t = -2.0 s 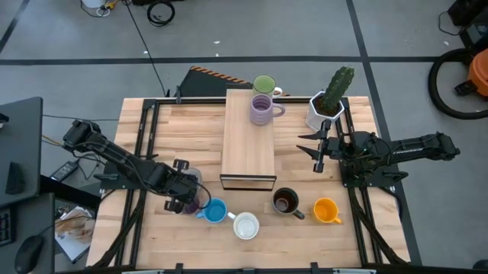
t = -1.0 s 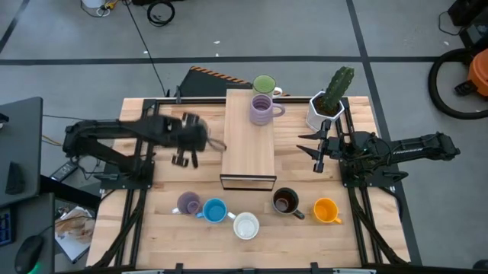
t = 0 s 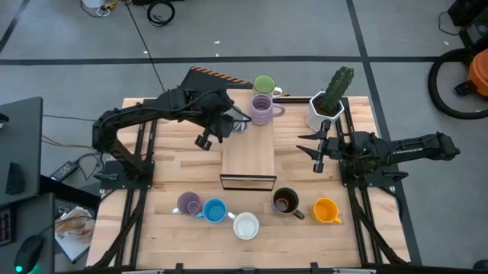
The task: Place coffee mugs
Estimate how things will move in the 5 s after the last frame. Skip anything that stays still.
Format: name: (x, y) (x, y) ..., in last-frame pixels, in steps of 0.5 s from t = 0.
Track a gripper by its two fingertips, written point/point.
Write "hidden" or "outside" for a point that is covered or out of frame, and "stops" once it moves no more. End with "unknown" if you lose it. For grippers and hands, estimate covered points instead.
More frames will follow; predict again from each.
white mug with blue pattern: (235, 121) (237, 126) (237, 125) (236, 123) (236, 120) (236, 117) (236, 113) (236, 108) (236, 104) stops
robot's left gripper: (229, 128)/(228, 130) (231, 132)/(229, 134) (234, 125)/(231, 130) (233, 118)/(229, 124) (230, 112)/(228, 118) (229, 110)/(227, 117) (227, 104)/(226, 111) (229, 103)/(227, 110) (227, 98)/(226, 105) (229, 101)/(227, 107) (231, 100)/(230, 107)

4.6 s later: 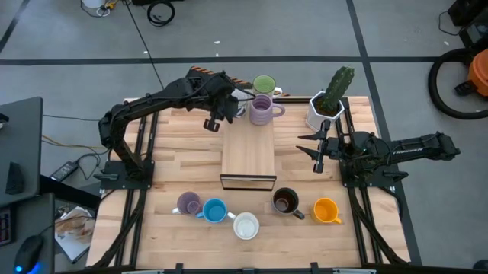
white mug with blue pattern: (236, 104) (236, 103) (236, 102) hidden hidden hidden hidden hidden hidden hidden (234, 88)
robot's left gripper: (231, 104)/(229, 111) (232, 99)/(230, 106) (226, 97)/(227, 103) (232, 100)/(233, 109) (235, 101)/(235, 109) (237, 94)/(237, 101) (237, 88)/(238, 96) (236, 86)/(237, 94) (237, 86)/(237, 95) (238, 86)/(238, 96) (240, 136)/(238, 144)

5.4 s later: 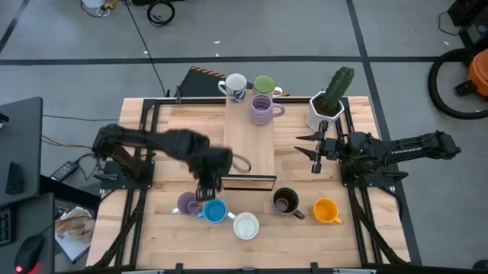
purple mug with white handle: (188, 203) hidden hidden hidden hidden hidden hidden hidden (232, 103) (233, 105) (234, 106)
robot's left gripper: (213, 181)/(213, 189) (186, 204)/(190, 211) (194, 204)/(198, 211) (195, 205)/(200, 211) (190, 206)/(194, 213) (185, 199)/(185, 200) (192, 156)/(192, 157) (216, 123)/(216, 124) (227, 115)/(227, 116) stops

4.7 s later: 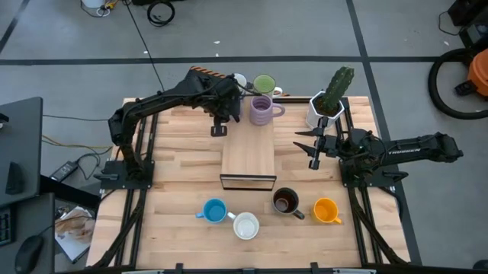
blue mug: (213, 211) (213, 211) (213, 211) (213, 211) (213, 211) (213, 211) (213, 211) hidden (213, 211) (210, 208) (202, 198)
robot's left gripper: (229, 118)/(229, 119) (231, 116)/(231, 120) (230, 107)/(230, 115) (235, 109)/(235, 117) (234, 108)/(233, 118) (238, 117)/(237, 127) (235, 177)/(234, 187) (211, 208)/(213, 218) (222, 217)/(223, 227) (217, 218)/(219, 227) (203, 209)/(203, 210)

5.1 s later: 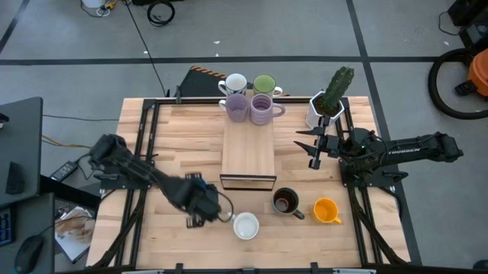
blue mug: (197, 190) hidden (231, 132) (231, 134) (232, 134) (233, 131) (234, 128) stops
robot's left gripper: (200, 199)/(200, 201) (199, 157)/(199, 158) (224, 143)/(224, 144) (231, 145)/(231, 147) (232, 143)/(231, 148) (238, 136)/(236, 146) (240, 129)/(239, 139) (240, 130)/(238, 140) (250, 145)/(248, 156) (232, 151)/(231, 162) (228, 141)/(229, 152)
robot's right gripper: (294, 141)/(296, 132) (293, 142)/(295, 133) (293, 143)/(294, 134) (292, 143)/(293, 135) (292, 143)/(293, 135) (292, 143)/(293, 135) (292, 144)/(293, 135) (292, 144)/(293, 135) (291, 144)/(293, 135) (282, 162)/(282, 154) (285, 166)/(287, 158)

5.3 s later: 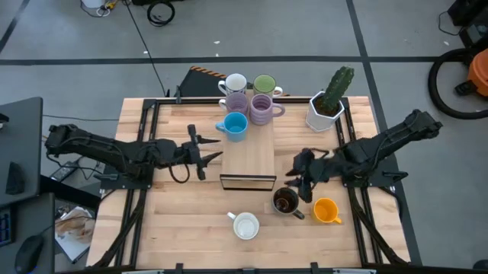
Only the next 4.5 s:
black mug: (287, 202) (287, 202) (287, 202) (287, 201) (287, 199) (293, 171) (289, 148) (279, 131) hidden hidden
robot's left gripper: (222, 141)/(224, 152) (218, 149)/(219, 160) (213, 159)/(213, 170) (213, 166)/(213, 177) (213, 166)/(213, 177) (212, 164)/(213, 175) (211, 155)/(213, 166) (207, 152)/(210, 162) stops
robot's right gripper: (285, 183)/(287, 176) (280, 208)/(283, 200) (281, 215)/(284, 208) (282, 215)/(284, 210) (292, 209)/(293, 207) (302, 185)/(302, 183) (298, 156)/(298, 154) (284, 148)/(284, 146) (273, 148)/(272, 146) (271, 144)/(269, 138)

